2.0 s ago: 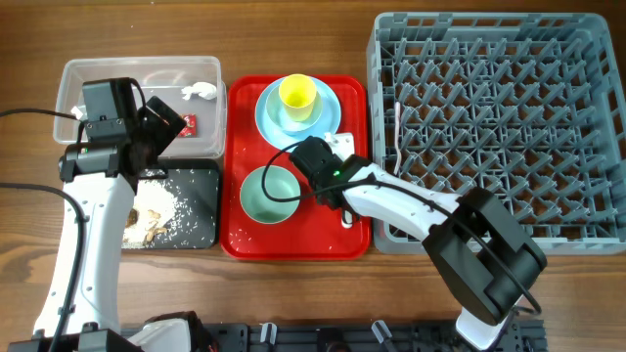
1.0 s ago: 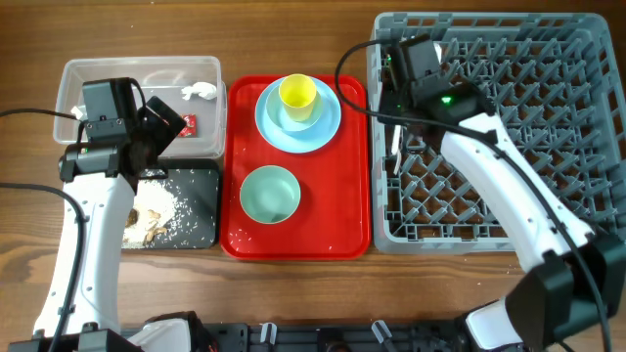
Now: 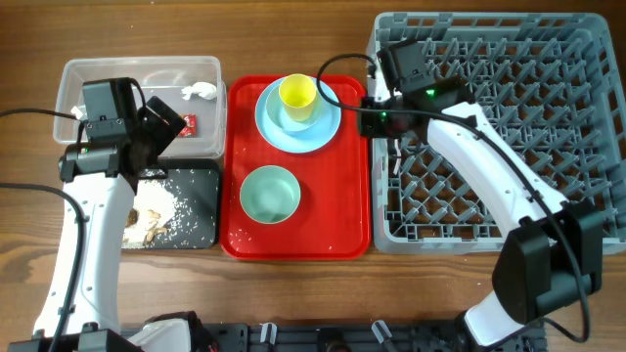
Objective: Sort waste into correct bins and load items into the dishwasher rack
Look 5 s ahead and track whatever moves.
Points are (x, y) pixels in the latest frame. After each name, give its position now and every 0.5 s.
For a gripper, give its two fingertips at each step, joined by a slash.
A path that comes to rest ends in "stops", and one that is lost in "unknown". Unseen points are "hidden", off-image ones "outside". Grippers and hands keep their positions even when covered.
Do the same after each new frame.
green bowl: (270, 195) (270, 195) (270, 195) (298, 182) (300, 181) (301, 181) (302, 182) (302, 182) (303, 182) (306, 184) (310, 186)
robot's right gripper: (351, 123)/(363, 123) (260, 171)/(270, 166) (272, 192)/(272, 192) (318, 170)/(319, 170) (295, 173)/(299, 172) (278, 185)/(290, 181) (267, 198)/(279, 191) (274, 206)/(287, 197) (277, 207)/(288, 200) (282, 210)/(291, 204) (284, 210)/(292, 204)

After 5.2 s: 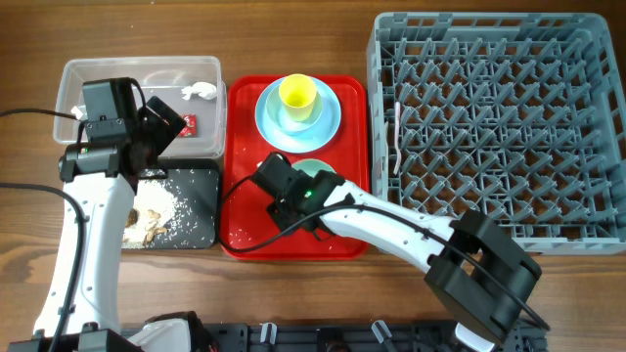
green bowl: (311, 187) hidden (338, 118) (403, 131) (408, 158) (410, 160) (411, 162) (414, 165) (417, 170) (421, 174) (423, 176)
robot's right gripper: (288, 209)/(291, 207) (265, 210)/(265, 210) (342, 113)/(343, 113) (419, 125)/(419, 125) (423, 152)/(423, 153) (422, 153)/(422, 153) (428, 151)/(427, 151) (442, 145)/(442, 150) (445, 151)/(448, 159) (378, 81)/(407, 76) (289, 81)/(303, 69)

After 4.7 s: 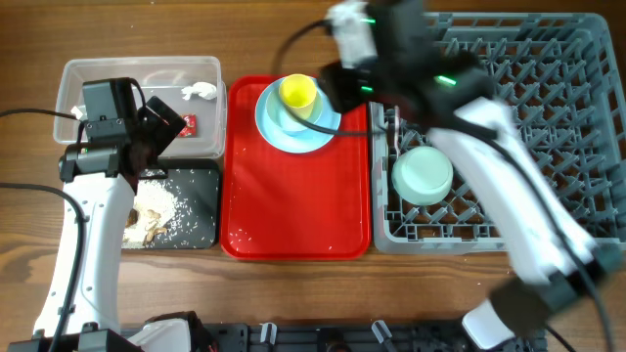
yellow cup: (297, 97) (297, 97) (298, 99) (322, 75) (361, 33) (388, 24) (404, 49) (422, 55) (430, 66) stops
robot's right gripper: (315, 80)/(337, 68) (285, 86)/(299, 74) (280, 103)/(290, 94) (288, 107)/(288, 107) (304, 46)/(304, 46) (411, 16)/(411, 16) (418, 50)/(418, 50) (452, 69)/(454, 72) (477, 59)/(484, 62) (289, 82)/(304, 69) (263, 129)/(277, 115)

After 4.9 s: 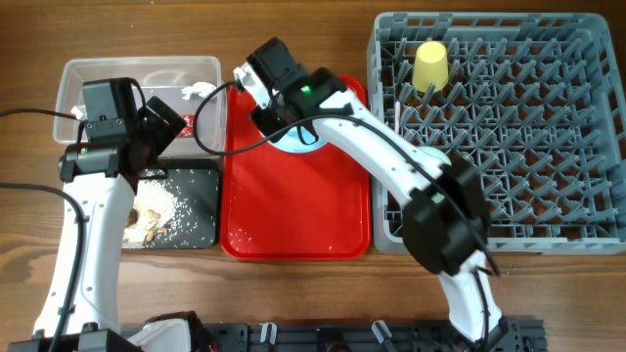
light blue bowl: (295, 107) (295, 107) (294, 106) (294, 105) (352, 67) (400, 80) (429, 103) (439, 111) (440, 117) (441, 119) (445, 127)
robot's right gripper: (260, 123)/(275, 109) (269, 132)/(280, 121) (282, 131)/(287, 127) (286, 123)/(287, 122) (341, 55)/(342, 55) (406, 75)/(406, 75) (447, 92)/(446, 94) (501, 86)/(497, 103) (439, 69)/(462, 76) (426, 99)/(436, 100) (444, 124)/(455, 126)

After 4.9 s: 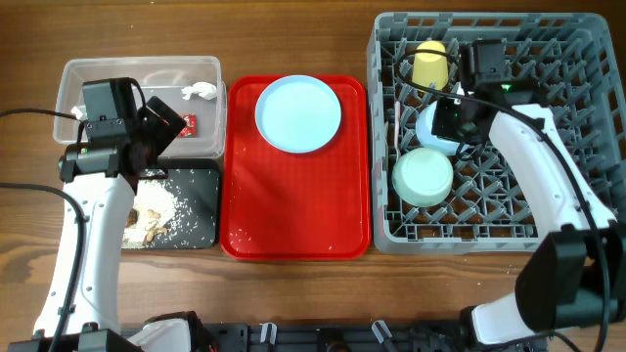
light blue plate: (297, 114) (297, 114) (297, 114) (297, 116) (310, 124) (316, 128) (301, 128) (317, 85) (343, 71) (376, 78) (404, 84)
robot's right gripper: (446, 127)/(456, 129) (363, 79)/(379, 83) (256, 124)/(277, 119) (263, 151)/(282, 144) (276, 152)/(282, 150) (279, 151)/(280, 150) (268, 135)/(269, 135) (300, 76)/(300, 76) (382, 44)/(382, 44) (406, 57)/(406, 58) (420, 52)/(424, 60)

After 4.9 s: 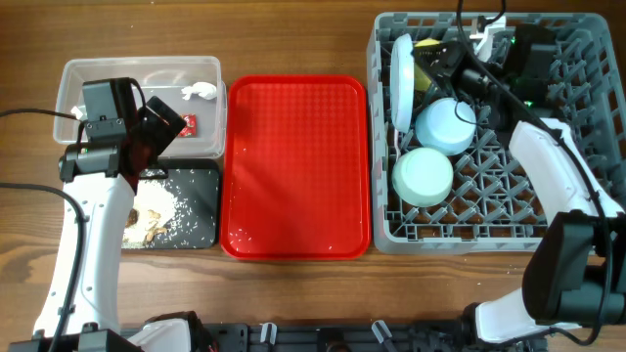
light blue plate: (402, 83) (412, 89) (418, 92) stops
robot's right gripper: (414, 52)/(417, 58) (463, 48)/(474, 72) (484, 79)/(508, 106) (510, 89)/(545, 119) (511, 88)/(543, 121) (483, 107)/(533, 120) (494, 156)/(530, 165) (508, 164)/(524, 173) (433, 178)/(486, 169) (427, 186)/(481, 175) (427, 186)/(480, 175)

